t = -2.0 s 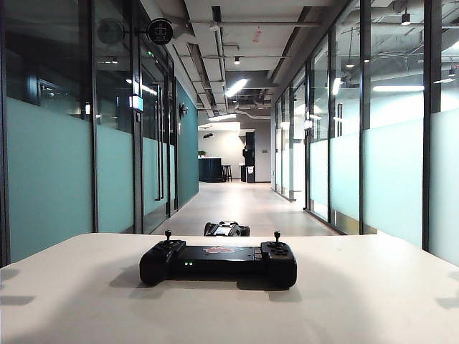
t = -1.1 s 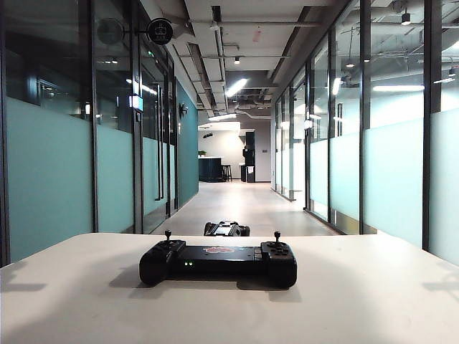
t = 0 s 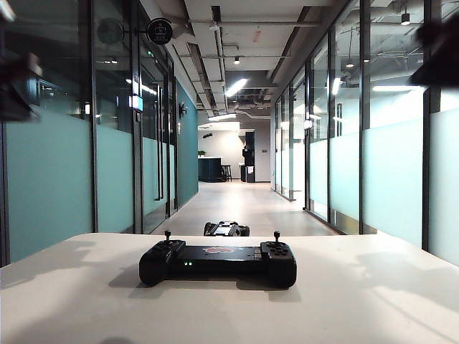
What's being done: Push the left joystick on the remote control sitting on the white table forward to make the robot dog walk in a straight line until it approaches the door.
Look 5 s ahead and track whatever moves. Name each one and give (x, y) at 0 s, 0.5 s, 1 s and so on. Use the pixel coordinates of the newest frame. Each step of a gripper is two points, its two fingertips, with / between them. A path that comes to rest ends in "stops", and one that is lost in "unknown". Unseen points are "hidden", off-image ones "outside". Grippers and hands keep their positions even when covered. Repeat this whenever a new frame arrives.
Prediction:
robot's left gripper: (35, 116)/(35, 116) (75, 151)/(75, 151) (108, 176)/(108, 176) (132, 174)/(132, 174) stops
robot's right gripper: (409, 82)/(413, 82) (362, 144)/(365, 144) (317, 193)/(319, 193) (260, 231)/(310, 235) (253, 242)/(305, 246) (259, 246)/(308, 252) (253, 260)/(295, 265) (259, 263)/(292, 265) (249, 264)/(294, 260) (251, 260)/(293, 257) (248, 259)/(288, 257)

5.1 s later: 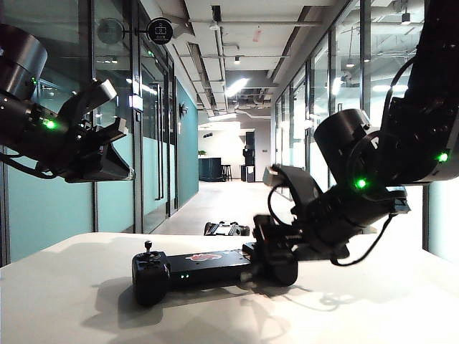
black remote control: (214, 270) (212, 270) (219, 271) (214, 272) (209, 273) (208, 274) (208, 274) (206, 276) (222, 267) (247, 259) (255, 256)
robot's left gripper: (133, 176)/(133, 176) (133, 176)/(133, 176) (134, 176)/(134, 176) (134, 176)/(134, 176) (134, 176)/(134, 176) (134, 176)/(134, 176) (134, 176)/(134, 176) (134, 176)/(134, 176) (134, 176)/(134, 176) (159, 181)/(159, 181) (185, 220)/(185, 220)
robot's right gripper: (250, 262)/(289, 259) (259, 267)/(285, 264) (269, 258)/(297, 257) (258, 259)/(289, 254) (258, 266)/(285, 259) (255, 269)/(286, 261) (253, 273)/(281, 265) (257, 269)/(277, 263) (272, 266)/(296, 261) (291, 259)/(317, 257) (297, 254)/(323, 253)

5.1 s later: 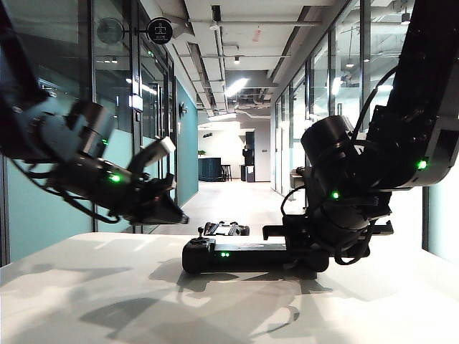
black robot dog: (227, 236) (227, 236) (227, 235) (228, 232) (232, 223) (236, 212) (239, 206) (243, 200) (245, 196) stops
robot's left gripper: (188, 221)/(188, 221) (205, 225)/(205, 225) (207, 230)/(207, 230) (204, 230)/(204, 230) (204, 230)/(204, 230) (204, 230)/(204, 230) (205, 230)/(205, 230) (205, 230)/(205, 230) (206, 229)/(206, 229) (202, 209)/(202, 209) (183, 153)/(183, 153)

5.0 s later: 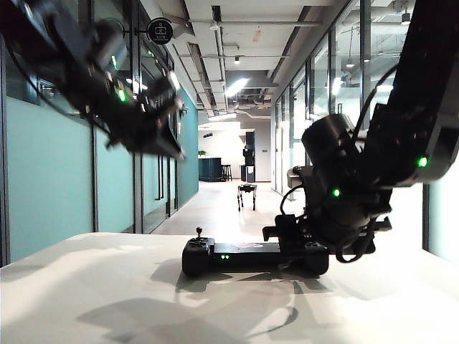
robot's left gripper: (185, 159)/(185, 159) (162, 116)/(162, 116) (112, 108)/(112, 108) (29, 106)/(29, 106) outside outside stops
robot's right gripper: (289, 254)/(327, 251) (303, 213)/(318, 212) (333, 178)/(336, 178) (350, 134)/(353, 134) (375, 111)/(378, 111) (400, 100)/(403, 101) (436, 122)/(439, 122) outside outside outside outside

